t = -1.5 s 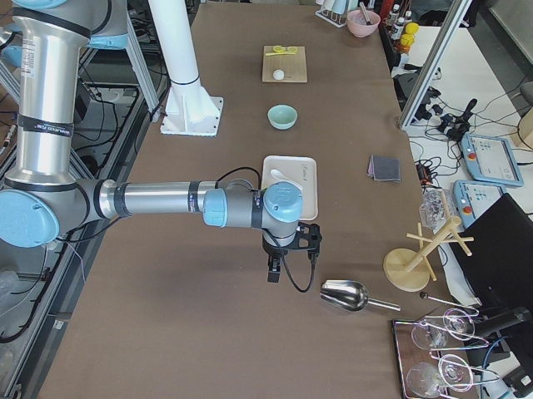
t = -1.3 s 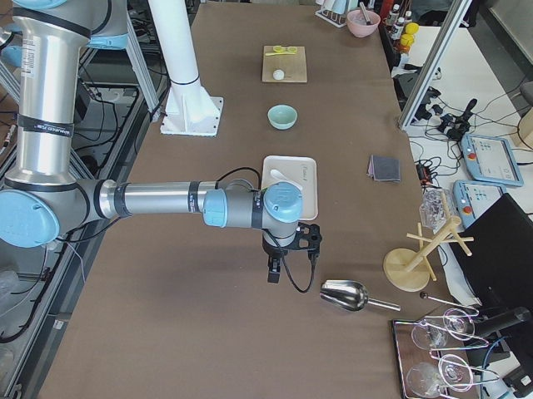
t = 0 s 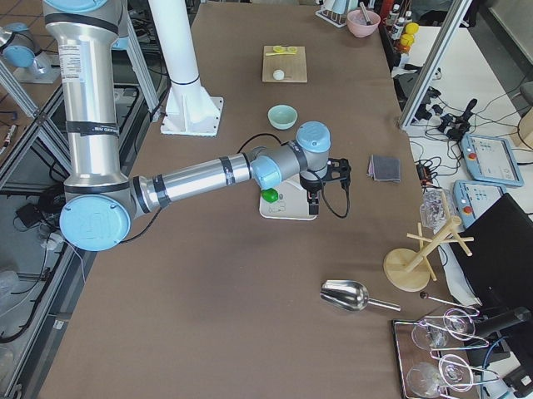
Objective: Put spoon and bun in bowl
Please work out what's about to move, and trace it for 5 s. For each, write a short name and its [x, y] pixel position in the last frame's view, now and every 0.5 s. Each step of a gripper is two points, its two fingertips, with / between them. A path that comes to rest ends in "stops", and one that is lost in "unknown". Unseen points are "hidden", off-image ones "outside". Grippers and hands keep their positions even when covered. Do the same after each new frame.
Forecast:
white spoon: [285, 178] [285, 178] [285, 178] [285, 178] [285, 178] [286, 175] [291, 159] [292, 137] [290, 126] [288, 119] [288, 114]
robot's left gripper: outside/[318, 6] [321, 16]/[319, 23] [322, 24]/[320, 30] [322, 24]/[320, 31] [321, 25]/[319, 31] [321, 26]/[319, 32] [320, 32]/[317, 38] [308, 50]/[305, 57] [292, 61]/[287, 67] [283, 69]/[278, 76] [279, 73]/[276, 77]
robot's right gripper: [311, 187]/[313, 211] [303, 173]/[300, 193] [294, 166]/[290, 184] [289, 171]/[286, 187] [290, 176]/[287, 190] [290, 179]/[289, 182] [296, 159]/[295, 162] [300, 135]/[299, 138] [297, 125]/[296, 128] [296, 117]/[295, 120] [298, 111]/[297, 113]

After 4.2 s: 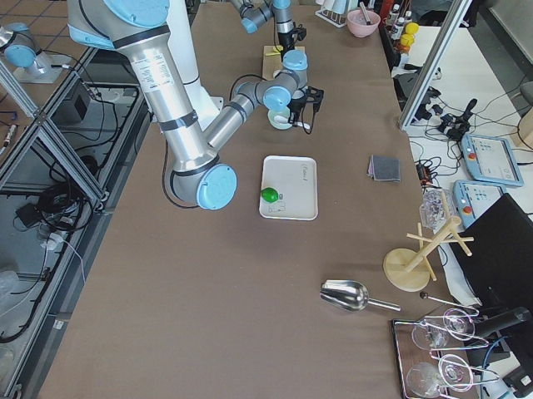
white spoon: [289, 122] [288, 117] [287, 112] [287, 108] [287, 112] [288, 116] [288, 120] [288, 120] [288, 120] hidden hidden
robot's left gripper: [287, 65]/[282, 72] [282, 70]/[277, 77] [278, 73]/[276, 75] [280, 63]/[279, 64] [284, 61]/[283, 61] [286, 63]/[285, 63] [292, 68]/[292, 69] [286, 83]/[286, 84] [289, 100]/[288, 101] [292, 105]/[291, 107] [295, 96]/[293, 103]
robot's right gripper: [296, 121]/[294, 124] [298, 113]/[297, 116] [297, 110]/[296, 113] [293, 108]/[292, 111] [288, 110]/[287, 112] [291, 109]/[289, 115] [298, 101]/[293, 116] [301, 118]/[300, 134] [301, 130]/[304, 146] [305, 134]/[309, 151] [312, 142]/[316, 159]

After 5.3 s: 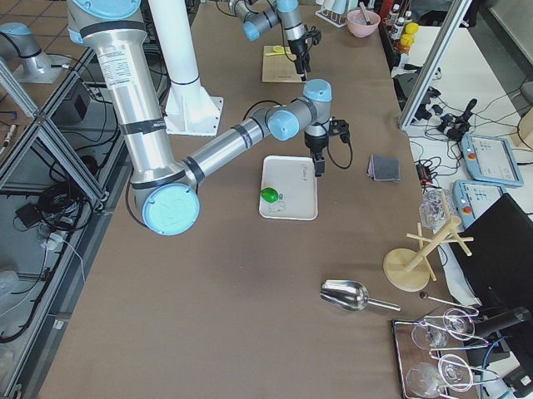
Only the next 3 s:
robot's left gripper: [307, 73]/[303, 81] [327, 28]/[322, 37] outside/[326, 7] outside/[317, 1] outside/[312, 1] stops
robot's right gripper: [313, 158]/[318, 176] [303, 201]/[307, 222] [293, 225]/[293, 249] [281, 236]/[281, 262] [275, 241]/[274, 268] stops

